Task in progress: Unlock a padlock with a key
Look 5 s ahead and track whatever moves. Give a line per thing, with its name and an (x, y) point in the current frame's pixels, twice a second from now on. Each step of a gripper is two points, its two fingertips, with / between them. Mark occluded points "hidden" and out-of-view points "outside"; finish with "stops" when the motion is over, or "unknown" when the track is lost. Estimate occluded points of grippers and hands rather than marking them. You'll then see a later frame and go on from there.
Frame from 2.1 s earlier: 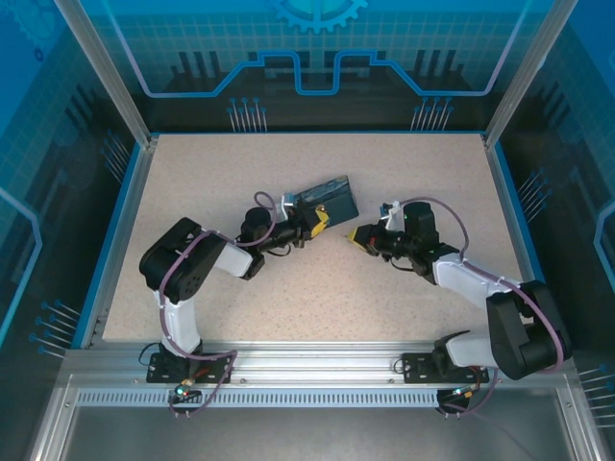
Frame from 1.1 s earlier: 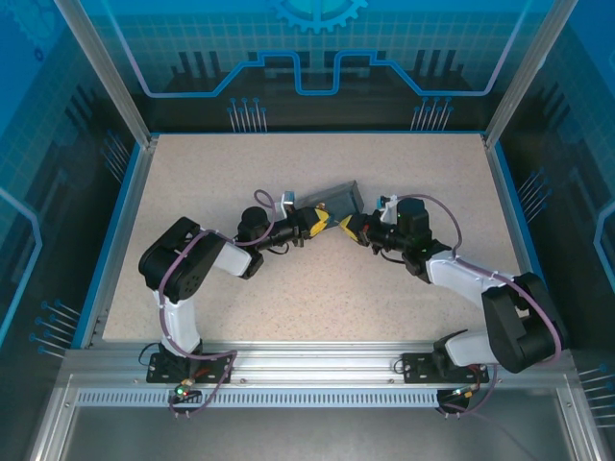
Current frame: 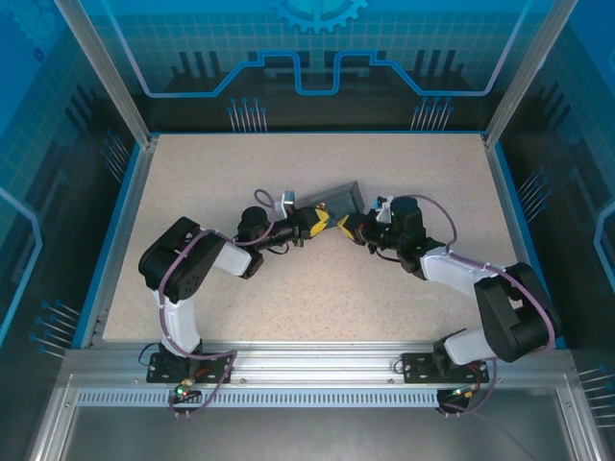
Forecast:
dark blue Starry Night lockbox: (331, 206) (331, 206) (330, 206) (330, 206) (329, 205) (326, 203) (321, 200) stops
small metal keys on a ring: (328, 213) (327, 212) (327, 212) (327, 212) (325, 211) (322, 209) stops
robot's left gripper: (327, 213)/(327, 212) (327, 213)/(327, 211) (326, 212)/(326, 211) (326, 212)/(326, 211) (326, 211)/(326, 210) (323, 208)/(323, 207) (321, 206)/(321, 205) stops
robot's right gripper: (342, 222)/(342, 222) (342, 219)/(342, 219) (341, 218)/(341, 219) (340, 219)/(340, 220) (339, 218)/(339, 219) (335, 215)/(335, 215) (332, 213)/(333, 213) (329, 208)/(329, 209) stops

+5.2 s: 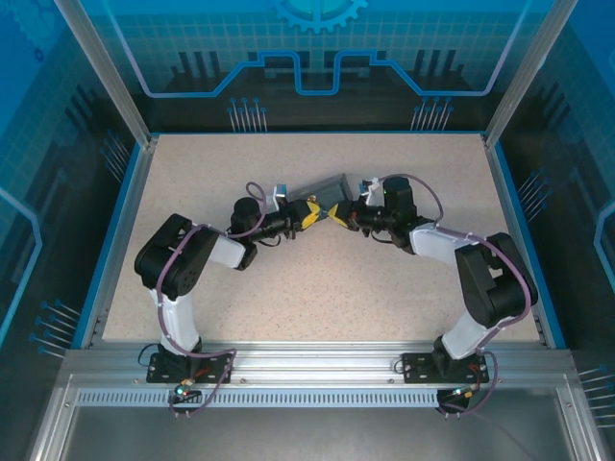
robot's left gripper: (320, 207)/(320, 205) (320, 208)/(320, 206) (319, 207)/(319, 205) (318, 206)/(318, 205) (315, 201)/(315, 199) (314, 203)/(314, 202) (313, 204)/(313, 202) (312, 217)/(313, 215) stops
robot's right gripper: (332, 212)/(332, 212) (333, 212)/(333, 213) (330, 212)/(331, 212) (326, 209)/(326, 210) (322, 204)/(322, 204) (319, 198)/(329, 214) (336, 201)/(353, 208) (332, 214)/(345, 206) (318, 230)/(330, 219) stops

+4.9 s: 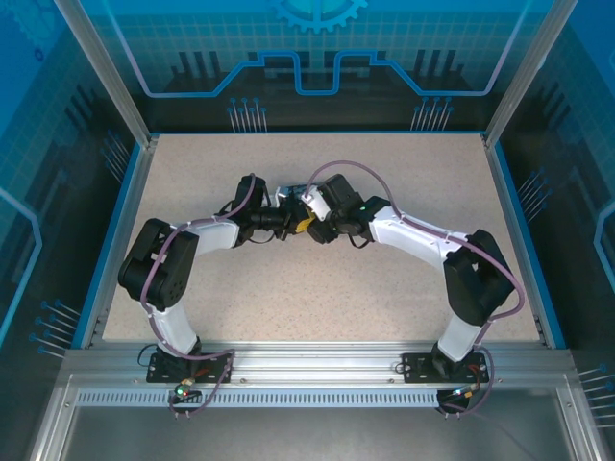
robot's right gripper: (315, 227)/(326, 218) (319, 226)/(328, 219) (321, 224)/(324, 222) (320, 223)/(323, 222) (323, 218)/(336, 212) (324, 224)/(334, 217) (323, 221)/(330, 215) (323, 219)/(323, 219) (323, 219)/(323, 219) (319, 215)/(329, 212) (319, 215)/(327, 209)

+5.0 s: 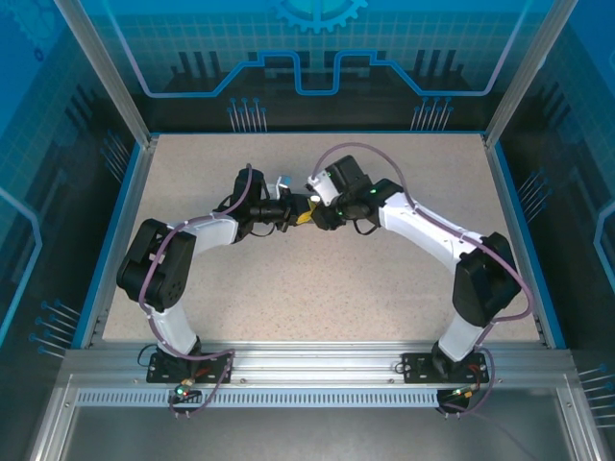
robot's right gripper: (319, 215)/(327, 209) (321, 217)/(327, 211) (323, 211)/(324, 210) (322, 212)/(323, 212) (318, 208)/(327, 208) (321, 210)/(330, 205) (322, 218)/(329, 211) (324, 211)/(325, 210) (323, 211)/(323, 211) (323, 201)/(324, 201) (323, 208)/(323, 208)

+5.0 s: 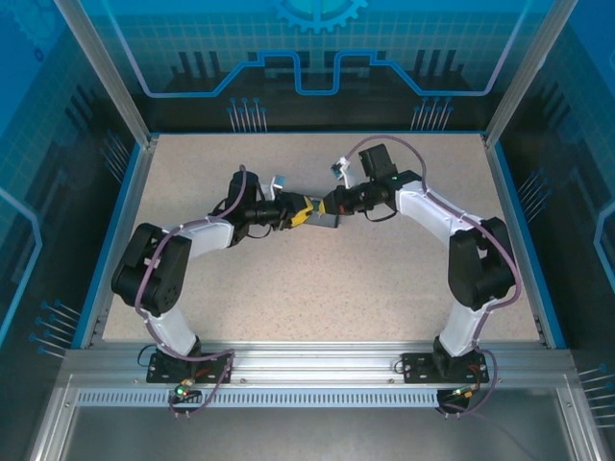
dark blue Starry Night lockbox: (311, 208) (307, 213) (305, 217) (304, 221) (302, 225) (298, 220) (297, 213) stops
small metal keys on a ring: (311, 206) (300, 217) (302, 231) (305, 245) (307, 256) (304, 254) (301, 247) (301, 243) stops
robot's left gripper: (310, 209)/(313, 203) (294, 208)/(302, 196) (286, 219)/(297, 206) (286, 234)/(297, 221) (285, 235)/(297, 221) (277, 225)/(293, 211) (272, 224)/(291, 207) (264, 212)/(288, 198) (256, 203)/(281, 190) (253, 200)/(278, 187) (253, 200)/(278, 186)
robot's right gripper: (322, 208)/(323, 208) (316, 220)/(317, 220) (314, 228)/(314, 228) (314, 246)/(315, 246) (308, 253)/(321, 247) (299, 249)/(312, 245) (304, 219)/(317, 219) (320, 244)/(333, 246) (307, 247)/(315, 250) (302, 242)/(310, 245) (298, 238)/(304, 240)

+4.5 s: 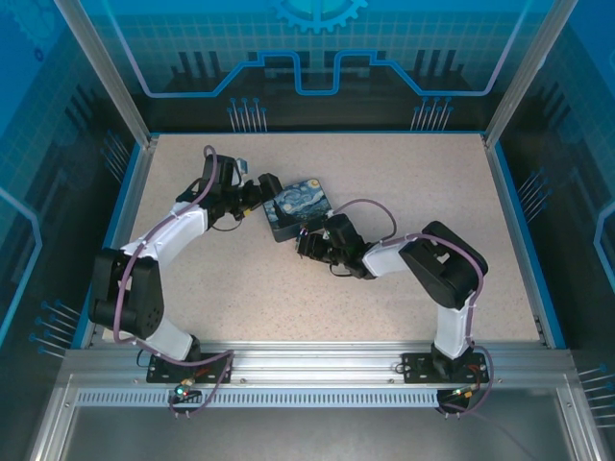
small metal keys on a ring: (302, 241) (301, 241) (300, 240) (299, 239) (301, 240) (303, 239) (306, 238) (311, 233) (316, 228) (318, 223) (324, 218)
robot's left gripper: (253, 200)/(278, 187) (253, 200)/(278, 186) (254, 200)/(278, 186) (254, 201)/(279, 187) (247, 207)/(274, 196) (248, 216)/(278, 209) (250, 217)/(280, 211) (252, 216)/(282, 210) (256, 215)/(286, 210) stops
robot's right gripper: (302, 242)/(310, 245) (298, 238)/(304, 240) (297, 237)/(304, 239) (300, 237)/(301, 237) (306, 237)/(306, 237) (307, 238)/(308, 238) (310, 235)/(311, 235) (314, 230)/(315, 231) (320, 227)/(320, 228) (324, 222)/(324, 223) (329, 219)/(330, 219)

